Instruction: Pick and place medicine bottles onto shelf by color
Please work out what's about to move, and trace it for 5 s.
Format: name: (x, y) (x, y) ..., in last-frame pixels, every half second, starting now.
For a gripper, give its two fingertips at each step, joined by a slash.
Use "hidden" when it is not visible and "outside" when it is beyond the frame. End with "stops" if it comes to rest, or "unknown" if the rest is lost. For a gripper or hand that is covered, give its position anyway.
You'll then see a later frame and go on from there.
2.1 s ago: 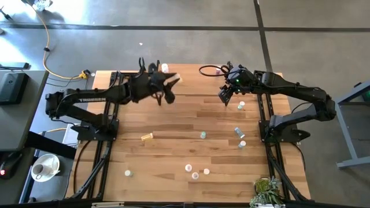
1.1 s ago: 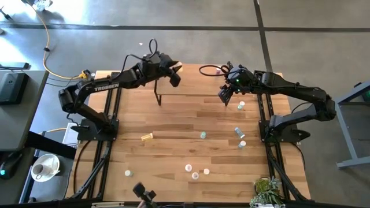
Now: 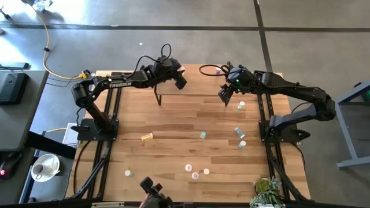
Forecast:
robot's left gripper: (181, 67)/(183, 71) (180, 67)/(183, 71) (180, 65)/(184, 70) (177, 61)/(183, 67) (174, 73)/(178, 80) (179, 91)/(181, 98) (180, 104)/(181, 112) (181, 118)/(181, 127) (181, 129)/(179, 137) stops
robot's right gripper: (221, 87)/(226, 82) (221, 87)/(226, 82) (221, 87)/(226, 82) (221, 87)/(226, 82) (225, 86)/(230, 82) (240, 92)/(246, 87) (245, 102)/(251, 98) (249, 105)/(256, 103) (242, 101)/(249, 100) stops

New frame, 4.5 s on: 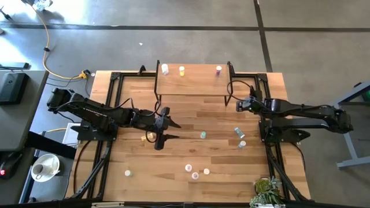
teal bottle with white cap: hidden hidden hidden hidden hidden (237, 84) (231, 77) (221, 66) (213, 57) hidden hidden
robot's right gripper: (242, 102)/(248, 102) (241, 101)/(247, 101) (239, 103)/(245, 103) (240, 103)/(244, 103) (240, 102)/(244, 102) (243, 88)/(247, 87) (236, 66)/(240, 65) (220, 56)/(224, 55) (212, 54)/(215, 53) (203, 62)/(206, 60) (198, 70)/(201, 68)

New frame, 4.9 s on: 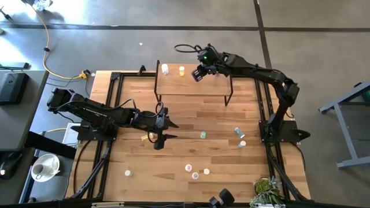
robot's right gripper: (199, 69)/(202, 67) (198, 73)/(201, 70) (199, 74)/(202, 71) (199, 74)/(202, 71) (198, 74)/(203, 70) (198, 74)/(202, 70) (198, 76)/(202, 72) (197, 90)/(200, 85) (195, 86)/(199, 81) (196, 82)/(201, 78) (196, 81)/(201, 77)

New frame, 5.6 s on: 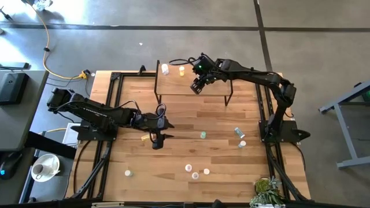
robot's left gripper: (174, 128)/(173, 136) (169, 127)/(169, 135) (160, 130)/(160, 139) (152, 135)/(153, 143) (144, 143)/(145, 151) (141, 148)/(142, 156) (148, 146)/(148, 154) (157, 148)/(156, 157) (174, 156)/(172, 165) (183, 162)/(180, 171) (183, 164)/(179, 172)
robot's right gripper: (195, 84)/(199, 79) (201, 88)/(204, 83) (206, 103)/(209, 97) (212, 111)/(215, 104) (218, 112)/(221, 105) (221, 115)/(224, 108) (224, 118)/(227, 111) (227, 123)/(231, 116) (225, 126)/(228, 120) (216, 126)/(219, 119) (216, 127)/(219, 120)

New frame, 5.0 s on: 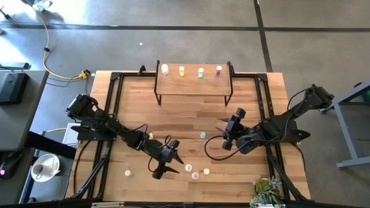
white medicine bottle: (188, 168) (188, 168) (188, 168) (188, 168) (188, 168) (188, 165) (188, 161) (186, 147) (179, 114) (171, 89) (166, 79)
robot's left gripper: (183, 164)/(179, 172) (186, 158)/(183, 167) (188, 160)/(185, 169) (191, 164)/(188, 172) (191, 164)/(188, 172) (191, 163)/(189, 170) (191, 164)/(189, 169) (188, 147)/(187, 152) (180, 110)/(181, 115) (169, 80)/(172, 84) (165, 75)/(168, 78)

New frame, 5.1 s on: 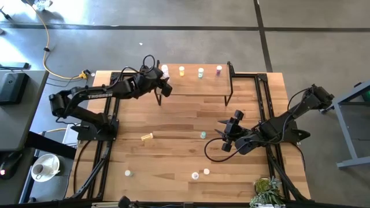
robot's left gripper: (165, 75)/(168, 78) (163, 75)/(167, 78) (163, 75)/(168, 79) (163, 72)/(169, 76) (161, 73)/(166, 78) (162, 87)/(165, 93) (165, 103)/(168, 110) (167, 117)/(168, 125) stops
robot's right gripper: (215, 129)/(218, 122) (215, 129)/(218, 122) (215, 129)/(218, 122) (215, 129)/(218, 122) (215, 133)/(218, 126) (223, 141)/(225, 135) (234, 143)/(238, 138) (240, 143)/(244, 138) (242, 145)/(247, 141) stops

